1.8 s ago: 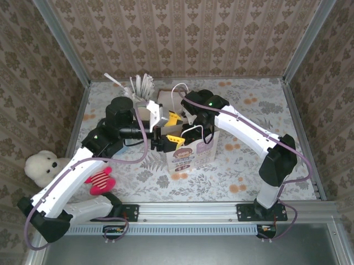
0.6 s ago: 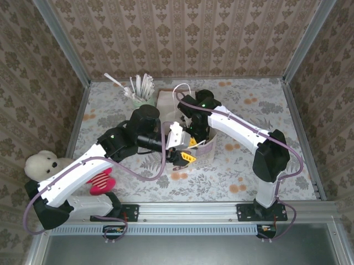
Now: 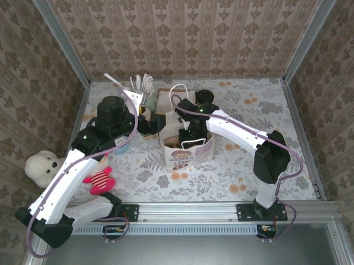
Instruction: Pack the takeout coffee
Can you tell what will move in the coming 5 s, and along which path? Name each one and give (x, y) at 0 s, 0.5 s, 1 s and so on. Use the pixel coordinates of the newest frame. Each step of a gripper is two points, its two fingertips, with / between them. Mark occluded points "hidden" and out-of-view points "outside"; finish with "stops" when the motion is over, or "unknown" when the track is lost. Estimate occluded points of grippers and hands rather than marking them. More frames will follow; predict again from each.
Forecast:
white printed paper bag: (187, 141) (187, 141) (188, 140) (188, 140) (188, 139) (185, 137) (185, 141) (184, 142) (183, 141) (180, 140) (179, 139)
robot's left gripper: (146, 109)/(165, 116) (149, 126)/(166, 126) (157, 128)/(165, 128) (160, 127)/(164, 127) (161, 126)/(161, 126) (161, 124)/(161, 124) (158, 123)/(158, 123) (158, 125)/(158, 125) (155, 125)/(155, 125) stops
robot's right gripper: (184, 145)/(190, 144) (184, 145)/(191, 143) (185, 147)/(192, 145) (185, 150)/(193, 148) (186, 151)/(195, 148) (179, 153)/(195, 148) (172, 157)/(187, 146) (175, 155)/(180, 144) (183, 153)/(183, 152) (185, 157)/(185, 157) (181, 160)/(181, 159)

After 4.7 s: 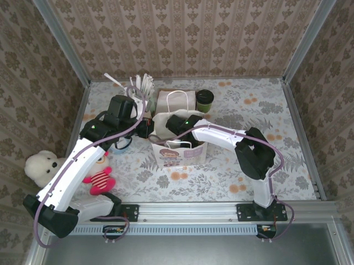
white printed paper bag: (179, 139) (179, 139) (178, 139) (178, 138) (177, 138) (177, 138) (174, 138) (174, 138) (172, 137) stops
brown cardboard cup carrier: hidden hidden hidden (180, 148) (179, 148) (179, 148) (177, 147) (176, 147) (174, 147) stops
robot's right gripper: (185, 158)/(185, 157) (182, 162)/(182, 161) (179, 160)/(179, 159) (182, 160)/(182, 159) (181, 159)/(181, 158) (182, 163)/(182, 162) (181, 159)/(181, 158) (180, 161)/(180, 160) (178, 158)/(178, 156) (176, 159)/(175, 151) (175, 160)/(174, 148)

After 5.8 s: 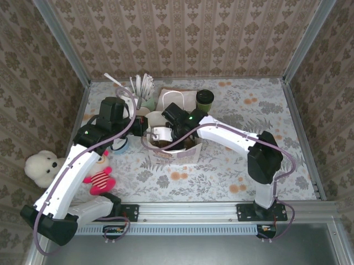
white printed paper bag: (174, 138) (171, 140) (174, 142) (177, 149) (175, 144) (175, 141) (178, 145) (177, 145) (173, 142) (171, 142) (176, 140)
stack of paper cups: (142, 121) (142, 121) (142, 121) (142, 121) (142, 121) (142, 121) (142, 121) (142, 121) (141, 121) (137, 120) (134, 119)
robot's left gripper: (147, 121)/(147, 121) (146, 123)/(146, 123) (146, 123)/(146, 123) (147, 123)/(147, 123) (148, 120)/(148, 120) (151, 117)/(151, 117) (156, 111)/(157, 111) (147, 107)/(155, 109) (104, 118)/(125, 114) (105, 139)/(124, 130) (115, 144)/(133, 133)
robot's right gripper: (168, 155)/(168, 135) (161, 141)/(164, 117) (162, 128)/(170, 104) (176, 126)/(189, 104) (180, 118)/(195, 97) (182, 128)/(188, 120) (183, 127)/(184, 127) (188, 127)/(189, 126) (183, 125)/(184, 125) (179, 124)/(180, 123) (194, 126)/(194, 126)

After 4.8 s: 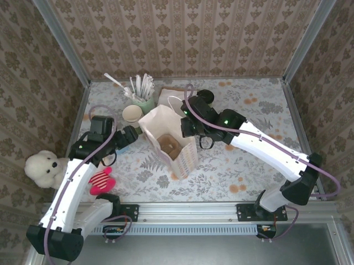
white printed paper bag: (170, 141) (183, 138) (175, 136) (170, 136) stops
brown cardboard cup carrier: (170, 147) (182, 145) (175, 140) (168, 141) (170, 141) (173, 140) (173, 140) (173, 140) stops
robot's left gripper: (115, 144)/(133, 134) (118, 144)/(135, 134) (118, 145)/(136, 135) (117, 144)/(134, 134) (118, 142)/(135, 131) (116, 141)/(134, 130) (119, 136)/(137, 126) (126, 136)/(144, 126) (125, 133)/(143, 123) (117, 133)/(134, 122) (114, 134)/(132, 123)
robot's right gripper: (186, 124)/(186, 124) (200, 125)/(201, 125) (186, 124)/(187, 124) (181, 126)/(181, 126) (184, 123)/(185, 122) (181, 123)/(194, 116) (208, 107)/(228, 103) (200, 132)/(219, 132) (201, 131)/(220, 131) (202, 101)/(221, 102) (197, 97)/(215, 96)

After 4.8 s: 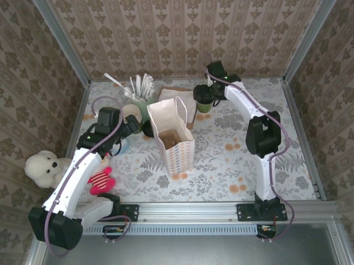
green coffee cup with black lid: (205, 101) (204, 101) (205, 101) (208, 118) (210, 136) (210, 145) stops
robot's left gripper: (115, 133)/(133, 122) (113, 136)/(131, 125) (112, 138)/(130, 127) (113, 140)/(130, 129) (119, 126)/(137, 117) (119, 117)/(137, 110) stops
robot's right gripper: (198, 96)/(216, 96) (197, 99)/(215, 98) (198, 101)/(213, 99) (204, 114)/(218, 113) (204, 136)/(219, 134) (204, 146)/(221, 143) (203, 143)/(223, 141) (203, 145)/(223, 144) stops

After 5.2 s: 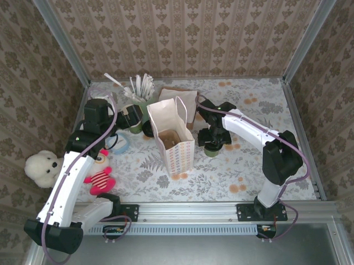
green coffee cup with black lid: (211, 146) (213, 140) (215, 133) (213, 128) (198, 129) (183, 130) (168, 131) (165, 132) (165, 135) (166, 135) (169, 132)
robot's left gripper: (119, 116)/(138, 110) (120, 116)/(139, 110) (118, 110)/(138, 105) (111, 116)/(131, 111) (123, 109)/(144, 110) (139, 110)/(154, 111) (141, 112)/(148, 113) (142, 115)/(145, 116) (144, 117)/(145, 117) (142, 121)/(143, 121) (145, 122)/(145, 122)
robot's right gripper: (204, 145)/(222, 144) (208, 144)/(226, 141) (216, 138)/(235, 134) (210, 130)/(230, 125) (199, 137)/(219, 130) (181, 137)/(201, 129) (160, 134)/(180, 126) (160, 133)/(180, 125) (158, 139)/(177, 131) (163, 138)/(181, 131) (163, 135)/(182, 130)

